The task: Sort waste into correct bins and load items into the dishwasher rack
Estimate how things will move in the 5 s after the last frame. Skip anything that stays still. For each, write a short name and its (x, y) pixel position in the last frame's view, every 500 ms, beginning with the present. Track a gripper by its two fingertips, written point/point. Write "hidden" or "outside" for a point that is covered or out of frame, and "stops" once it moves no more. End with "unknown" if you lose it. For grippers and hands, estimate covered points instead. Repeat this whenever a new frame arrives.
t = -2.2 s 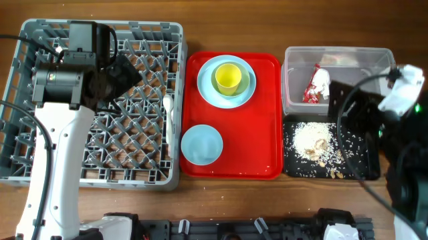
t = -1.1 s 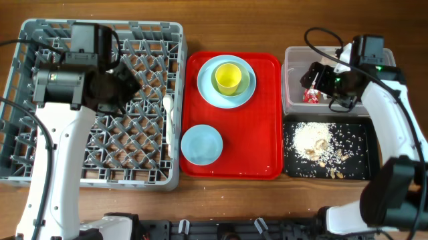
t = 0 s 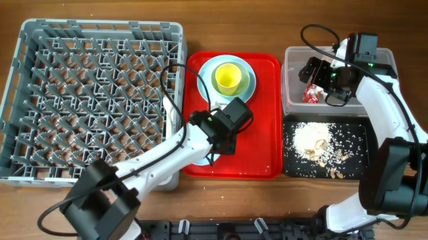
light blue bowl: (202, 145) (202, 145) hidden hidden (168, 40) (164, 55) (166, 51) stops
robot's left gripper: (212, 142)/(225, 144) (209, 139)/(224, 141) (217, 148)/(217, 148) (185, 45)/(185, 45) (163, 30)/(163, 30) (134, 41)/(125, 22) (86, 32)/(77, 4) (136, 129)/(169, 118) (166, 115)/(172, 114) (155, 88)/(158, 88) (154, 90)/(156, 89)

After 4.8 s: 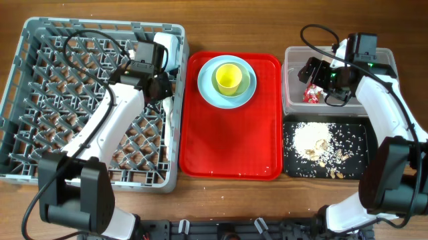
yellow cup: (228, 79) (228, 79) (228, 79) (228, 79) (228, 79) (228, 79) (160, 55) (157, 81) (144, 85) (149, 82) (152, 80)
robot's left gripper: (153, 90)/(156, 90) (155, 89)/(156, 88) (142, 79)/(154, 75) (213, 68)/(220, 68) (235, 72)/(238, 72) (240, 79)/(240, 79) (167, 50)/(167, 50) (152, 72)/(152, 72) (139, 77)/(139, 77) (153, 73)/(153, 73) (143, 80)/(143, 79)

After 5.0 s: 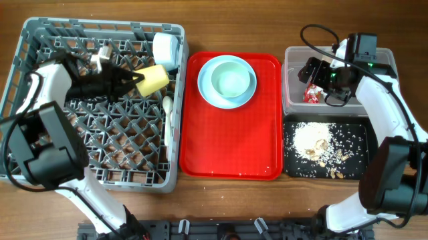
yellow cup: (152, 80) (142, 90) (142, 92) (142, 94) (140, 95) (140, 95) hidden (140, 95) (136, 98) stops
pale green bowl: (231, 80) (231, 80) (231, 80) (231, 80) (231, 80) (231, 80) (170, 101) (158, 123) (142, 141) (133, 147) (133, 146)
robot's left gripper: (143, 80)/(143, 79) (104, 92)/(119, 71) (167, 70)/(168, 70) (135, 89)/(135, 89) (214, 71)/(234, 71) (241, 90)/(249, 92) (208, 88)/(208, 88) (164, 120)/(164, 120) (126, 126)/(126, 121) (110, 127)/(127, 114) (131, 147)/(131, 147)

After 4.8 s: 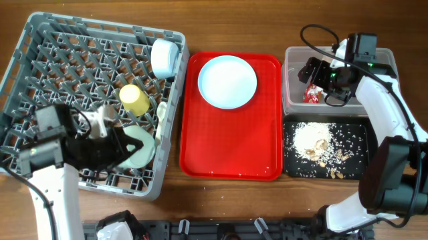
light blue bowl: (165, 59) (165, 59) (165, 59) (161, 53) (170, 53) stops
yellow cup: (134, 100) (134, 100) (134, 100) (134, 95) (146, 97) hidden (148, 98) stops
pale green bowl: (134, 147) (132, 146) (132, 147) (138, 141) (152, 142) stops
light blue plate: (227, 82) (227, 82) (227, 82) (227, 82) (231, 83) (233, 83) (232, 84) (228, 90) (226, 93) (219, 80) (162, 77)
grey dishwasher rack: (90, 105) (90, 105) (90, 105) (90, 105) (99, 107) stops
robot's left gripper: (141, 144)/(141, 144) (109, 136)/(109, 136) (158, 127)/(167, 125) (168, 113)/(174, 111) (180, 114)/(193, 113) (176, 81)/(187, 79) (237, 84)/(247, 85) (226, 105)/(232, 106) (249, 105)/(261, 108) (253, 100)/(253, 100) (128, 65)/(128, 65)

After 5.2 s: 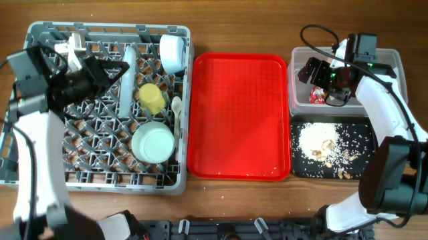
robot's left gripper: (128, 66)/(128, 66) (106, 69)/(114, 54) (80, 83)/(104, 70) (80, 84)/(104, 70) (80, 84)/(104, 70) (79, 84)/(104, 70) (80, 84)/(104, 70) (80, 84)/(104, 70) (86, 83)/(110, 70) (115, 119)/(151, 128) (115, 119)/(147, 122)
robot's right gripper: (300, 74)/(326, 87) (299, 74)/(326, 87) (299, 74)/(325, 87) (299, 74)/(325, 87) (317, 55)/(353, 59) (345, 135)/(391, 124) (297, 124)/(331, 121) stops

